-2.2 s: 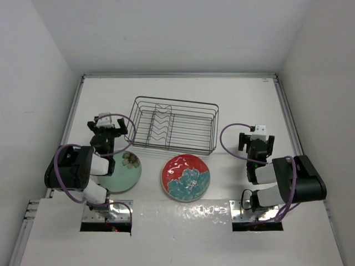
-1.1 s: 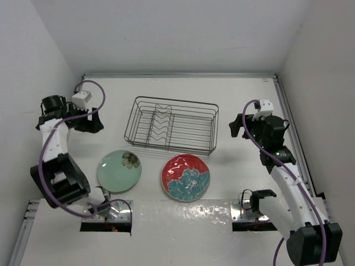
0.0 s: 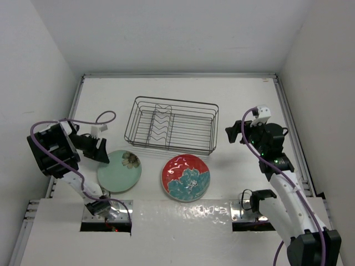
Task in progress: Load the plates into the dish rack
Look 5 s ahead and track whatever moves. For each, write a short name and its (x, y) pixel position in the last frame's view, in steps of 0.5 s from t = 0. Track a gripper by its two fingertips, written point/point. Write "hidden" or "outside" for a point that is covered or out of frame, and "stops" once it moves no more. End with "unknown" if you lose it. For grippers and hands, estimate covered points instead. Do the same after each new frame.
pale green plate with flower: (119, 171) (121, 172) (120, 169) (110, 154) (108, 140) (107, 125) (119, 96) (146, 86) (159, 103) (160, 108) (160, 116)
robot's left gripper: (103, 159)/(110, 162) (108, 165)/(110, 166) (105, 163)/(106, 163) (91, 142)/(92, 143) (90, 130)/(91, 130) (96, 120)/(97, 120) (93, 86)/(94, 86) (149, 72)/(150, 73) (159, 87)/(159, 88) (161, 91)/(161, 92) (161, 101)/(161, 102)
robot's right gripper: (227, 128)/(244, 125) (228, 127)/(246, 124) (228, 127)/(247, 124) (224, 128)/(242, 124) (223, 128)/(240, 124) (223, 128)/(241, 124) (222, 128)/(240, 124) (224, 118)/(242, 113) (222, 122)/(239, 118) (222, 123)/(239, 119) (222, 126)/(240, 123)

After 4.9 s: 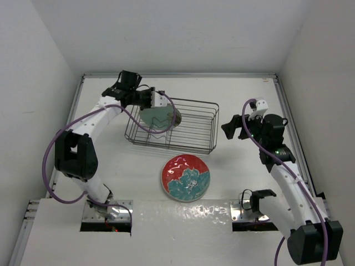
red plate with teal flower: (186, 177) (186, 177) (186, 177) (186, 177) (185, 177) (180, 174) (176, 171) (171, 158) (166, 145) (159, 118) (160, 116)
robot's left gripper: (161, 102)/(161, 103) (158, 80)/(162, 100) (124, 54)/(144, 72) (111, 73)/(134, 88) (106, 84)/(130, 95) (107, 84)/(131, 95) (105, 82)/(129, 92) (98, 82)/(122, 92) (98, 82)/(122, 91) (95, 82)/(119, 90) (95, 82)/(119, 90)
robot's right gripper: (223, 125)/(240, 122) (221, 141)/(238, 139) (215, 168)/(226, 169) (207, 174)/(216, 174) (203, 175)/(208, 175) (201, 177)/(202, 177) (186, 162)/(186, 161) (178, 142)/(179, 142) (172, 124)/(172, 123) (159, 97)/(159, 96) (159, 97)/(159, 96)

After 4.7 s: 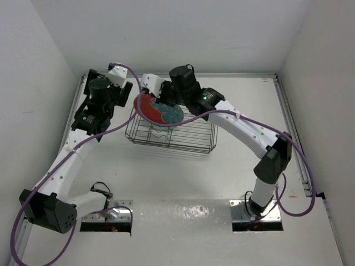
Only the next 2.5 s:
red plate with teal flower: (159, 110) (160, 120) (160, 124) stops
robot's left gripper: (95, 82)/(119, 90) (96, 83)/(119, 91) (96, 82)/(120, 90) (88, 83)/(112, 89) (80, 114)/(103, 119) (79, 139)/(101, 141)
robot's right gripper: (158, 94)/(158, 93) (159, 102)/(159, 101) (156, 107)/(157, 105) (169, 100)/(181, 80) (241, 139)/(260, 145) (247, 134)/(266, 142)

